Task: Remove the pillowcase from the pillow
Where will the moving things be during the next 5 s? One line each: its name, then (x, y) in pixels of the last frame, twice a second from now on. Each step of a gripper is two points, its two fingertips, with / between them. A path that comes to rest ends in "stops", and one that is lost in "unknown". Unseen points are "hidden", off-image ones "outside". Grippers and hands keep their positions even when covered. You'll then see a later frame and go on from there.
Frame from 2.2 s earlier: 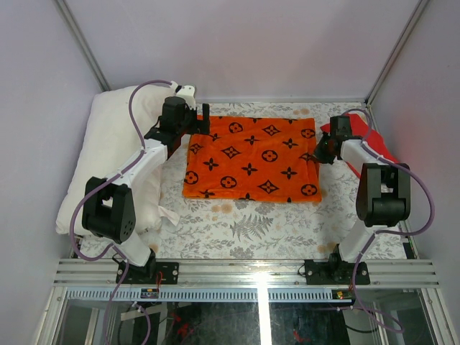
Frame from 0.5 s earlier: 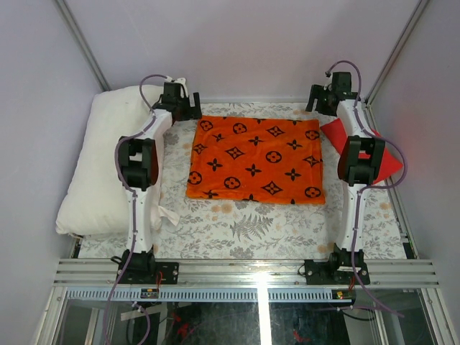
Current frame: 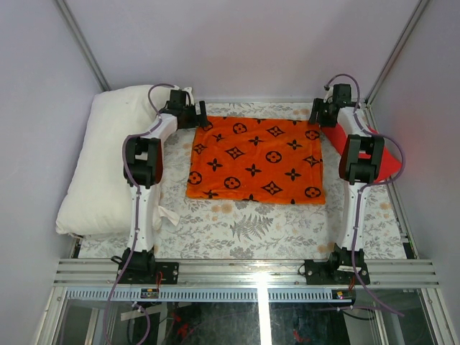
orange patterned pillowcase: (256, 160) (256, 160) (256, 160) (255, 157) (253, 147) (250, 141) (249, 147) (249, 160) (249, 164) stops
robot's left gripper: (186, 125)/(204, 123) (189, 122)/(207, 119) (197, 121)/(209, 119) (200, 120)/(201, 120) (191, 108)/(192, 107) (187, 94)/(188, 94) (181, 115)/(182, 115) (182, 141)/(182, 141) (183, 153)/(184, 153) (177, 146)/(198, 140) (207, 119)/(231, 119)
robot's right gripper: (308, 123)/(320, 125) (311, 125)/(315, 125) (314, 126)/(314, 126) (313, 125)/(313, 125) (311, 108)/(311, 108) (313, 107)/(313, 107) (319, 122)/(319, 122) (318, 151)/(318, 151) (318, 162)/(318, 162) (320, 150)/(332, 165) (283, 126)/(303, 132)

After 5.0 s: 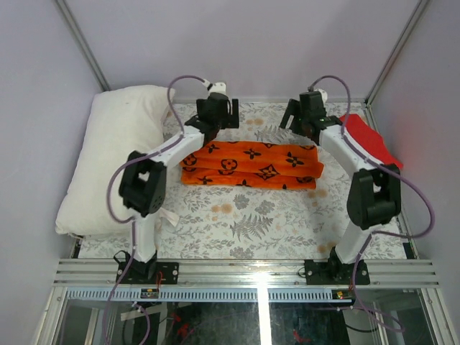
robot's left gripper: (207, 118)/(231, 117) (198, 147)/(220, 149) (191, 166)/(214, 167) (197, 162)/(221, 162) (199, 176)/(201, 176) (190, 161)/(191, 160) (227, 150)/(228, 150) (184, 147)/(190, 143) (173, 165)/(192, 156) (180, 171)/(198, 163) (180, 171)/(198, 163)
robot's right gripper: (284, 125)/(304, 132) (279, 161)/(299, 164) (277, 179)/(297, 181) (274, 165)/(285, 166) (284, 182)/(284, 182) (297, 172)/(297, 172) (266, 156)/(266, 156) (307, 165)/(307, 165) (284, 154)/(288, 156) (273, 164)/(279, 166) (280, 175)/(280, 175)

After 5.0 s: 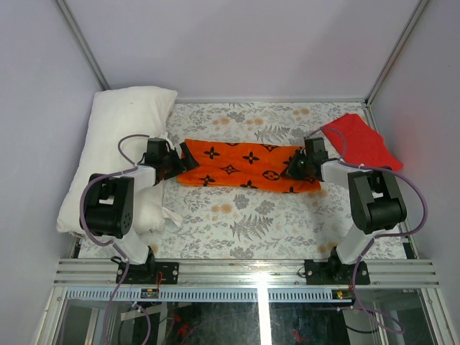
orange patterned pillowcase: (249, 166) (249, 166) (242, 165) (235, 163) (224, 159) (238, 154) (240, 158) (241, 162) stops
robot's left gripper: (179, 171)/(198, 164) (185, 172)/(204, 165) (195, 172)/(207, 166) (187, 159)/(188, 159) (183, 144)/(184, 144) (243, 145)/(244, 146) (249, 158)/(249, 158) (244, 157)/(256, 172) (242, 134)/(266, 144) (221, 155)/(233, 155) (227, 158)/(237, 158)
robot's right gripper: (282, 174)/(282, 174) (293, 172)/(293, 172) (294, 173)/(294, 173) (288, 174)/(288, 174) (282, 165)/(292, 169) (286, 167)/(297, 172) (292, 182)/(303, 189) (294, 185)/(306, 192) (295, 171)/(309, 180) (257, 143)/(270, 147) (264, 158)/(271, 159)

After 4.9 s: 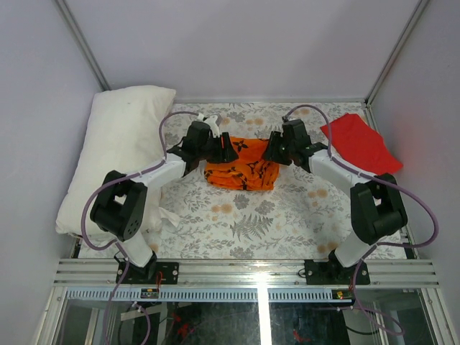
robot's left gripper: (227, 156)/(237, 156) (219, 175)/(224, 175) (210, 171)/(214, 170) (200, 159)/(218, 157) (198, 156)/(217, 154) (197, 158)/(216, 157) (192, 158)/(212, 156) (191, 157)/(211, 155) (219, 136)/(220, 136) (224, 149)/(224, 149) (209, 136)/(210, 135)
robot's right gripper: (263, 157)/(272, 159) (264, 150)/(264, 150) (274, 158)/(275, 158) (263, 134)/(275, 137) (249, 161)/(263, 164) (245, 167)/(246, 167) (246, 169)/(246, 169) (258, 179)/(267, 184) (260, 130)/(260, 130) (259, 156)/(259, 156) (265, 154)/(265, 154)

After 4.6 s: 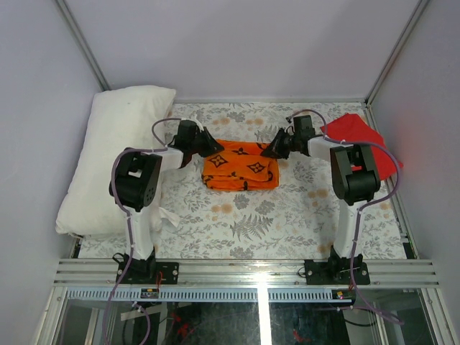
orange patterned pillowcase: (241, 165) (241, 165) (241, 165) (241, 165) (241, 165) (241, 165) (238, 168) (230, 171) (226, 171) (224, 171) (218, 173)
robot's left gripper: (220, 147)/(221, 146) (206, 128)/(209, 126) (211, 142)/(215, 140) (194, 132)/(208, 126) (222, 179)/(227, 179) (224, 202)/(226, 202) (222, 191)/(224, 191) (193, 160)/(197, 159) (161, 138)/(183, 130) (166, 146)/(189, 139) (170, 147)/(192, 140)
robot's right gripper: (262, 155)/(262, 155) (266, 149)/(266, 149) (262, 148)/(262, 148) (267, 144)/(268, 144) (273, 112)/(283, 116) (268, 137)/(278, 140) (261, 147)/(271, 150) (254, 174)/(265, 177) (261, 163)/(278, 171) (256, 161)/(272, 174) (246, 164)/(261, 179)

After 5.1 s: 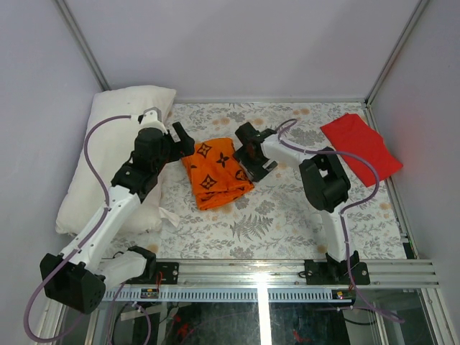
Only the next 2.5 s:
orange patterned pillowcase: (216, 173) (195, 179) (193, 181) stops
robot's left gripper: (170, 146)/(193, 140) (170, 146)/(193, 140) (170, 146)/(192, 140) (164, 146)/(188, 139) (179, 138)/(203, 135) (182, 145)/(204, 145)
robot's right gripper: (238, 164)/(253, 180) (217, 172)/(232, 189) (215, 187)/(229, 204) (225, 201)/(240, 218) (249, 160)/(273, 167) (279, 165)/(305, 165)

